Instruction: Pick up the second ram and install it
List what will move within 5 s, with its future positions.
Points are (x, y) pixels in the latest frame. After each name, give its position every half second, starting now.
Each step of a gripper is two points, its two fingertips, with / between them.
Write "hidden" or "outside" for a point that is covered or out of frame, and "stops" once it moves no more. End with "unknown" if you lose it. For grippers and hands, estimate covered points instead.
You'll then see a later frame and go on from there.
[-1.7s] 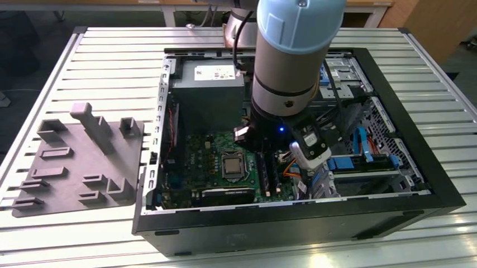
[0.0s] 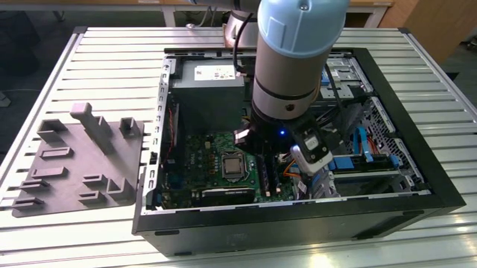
gripper: (268, 161)/(267, 161) (268, 163)/(268, 163) (268, 164)/(268, 164) (269, 166)/(268, 166) (269, 168)/(269, 168) (269, 169)/(269, 169) (269, 170)/(269, 170) (269, 171)/(269, 171) stops

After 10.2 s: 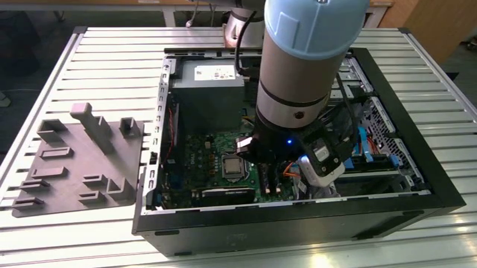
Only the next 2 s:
gripper: (271, 171)/(271, 171) (271, 170)/(271, 170) (271, 168)/(271, 168) (270, 164)/(270, 164) (269, 158)/(269, 158)

